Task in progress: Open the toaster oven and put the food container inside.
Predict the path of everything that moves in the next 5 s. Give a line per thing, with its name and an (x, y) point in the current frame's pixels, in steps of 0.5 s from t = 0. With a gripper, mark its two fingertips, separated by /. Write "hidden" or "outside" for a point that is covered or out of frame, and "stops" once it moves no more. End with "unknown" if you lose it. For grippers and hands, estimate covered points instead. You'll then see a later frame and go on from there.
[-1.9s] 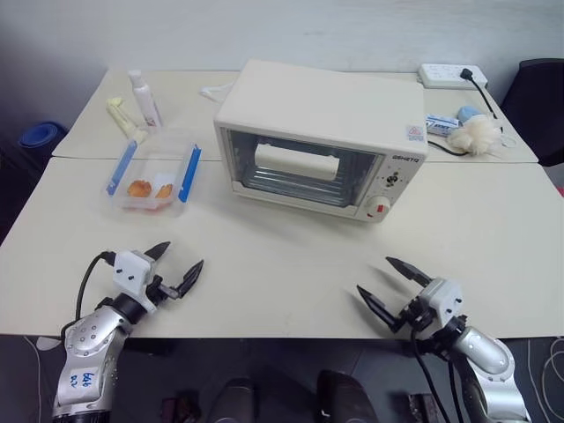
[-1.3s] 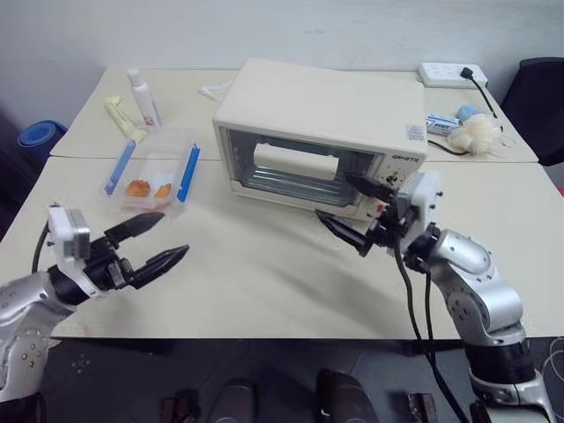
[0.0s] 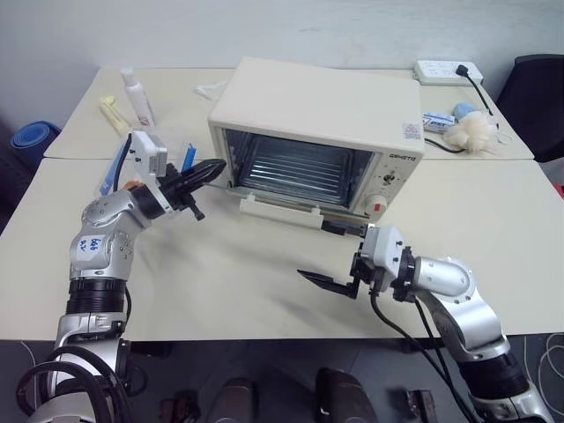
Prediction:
cream toaster oven: (316, 136) (316, 136) (320, 137) (330, 137) (320, 137) (316, 136) (316, 136) (316, 135) stops
glass oven door with white handle: (286, 203) (282, 235) (282, 241) (290, 241) (282, 241) stops
clear food container with blue clips: (149, 172) (151, 172) (152, 171) (163, 168) (153, 171) (152, 168) (141, 174) (186, 189) (231, 204) (274, 217) (263, 232)
fried chicken pieces: (142, 190) (144, 190) (145, 189) (156, 186) (146, 189) (148, 190) (128, 190) (164, 200) (200, 209) (236, 217) (232, 227)
left gripper: (224, 160)/(226, 163) (227, 216)/(228, 219) (182, 220)/(194, 230) (58, 256)/(100, 249) (115, 179)/(127, 183) (139, 184)/(159, 192) (121, 194)/(126, 197) (155, 195)/(159, 198) (189, 197)/(193, 200) (224, 198)/(227, 202) (215, 203)/(217, 206)
right gripper: (316, 224)/(297, 270) (396, 251)/(370, 292) (373, 214)/(351, 257) (337, 201)/(321, 254) (337, 212)/(325, 263) (345, 226)/(332, 276) (348, 224)/(332, 273) (355, 226)/(337, 274) (361, 229)/(341, 276) (369, 230)/(345, 276) (358, 257)/(342, 287)

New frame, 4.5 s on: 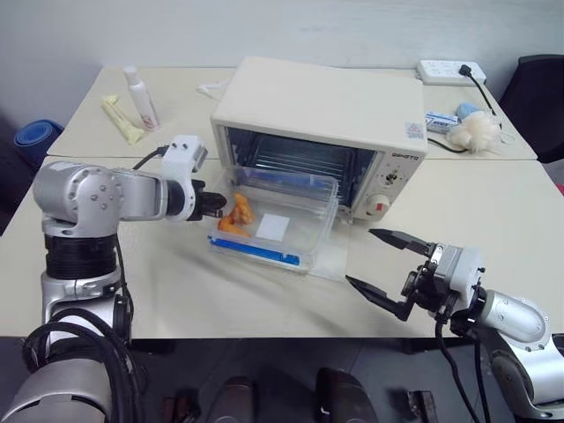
cream toaster oven: (318, 135) (321, 135) (323, 135) (323, 136) (316, 136) (319, 136) (308, 135) (319, 136) (315, 135) (308, 131) (306, 130)
clear food container with blue clips: (274, 217) (263, 232) (252, 248) (246, 256) (270, 225) (283, 212) (274, 214) (282, 213) (281, 204) (287, 173) (290, 160)
fried chicken pieces: (236, 217) (232, 227) (228, 238) (227, 243) (241, 223) (248, 206) (241, 209) (249, 207) (250, 201) (260, 169) (262, 157)
left gripper: (224, 198)/(227, 202) (215, 203)/(217, 206) (206, 208)/(208, 211) (202, 209)/(204, 211) (217, 194)/(219, 197) (227, 184)/(228, 187) (221, 174)/(223, 177) (194, 249)/(196, 251) (227, 233)/(229, 236) (245, 196)/(248, 199) (230, 198)/(232, 201)
right gripper: (369, 230)/(345, 276) (358, 257)/(342, 287) (347, 284)/(339, 299) (339, 308)/(338, 310) (357, 301)/(356, 305) (362, 298)/(360, 301) (356, 293)/(355, 296) (299, 279)/(299, 282) (289, 251)/(288, 254) (302, 209)/(301, 212) (328, 216)/(327, 219)

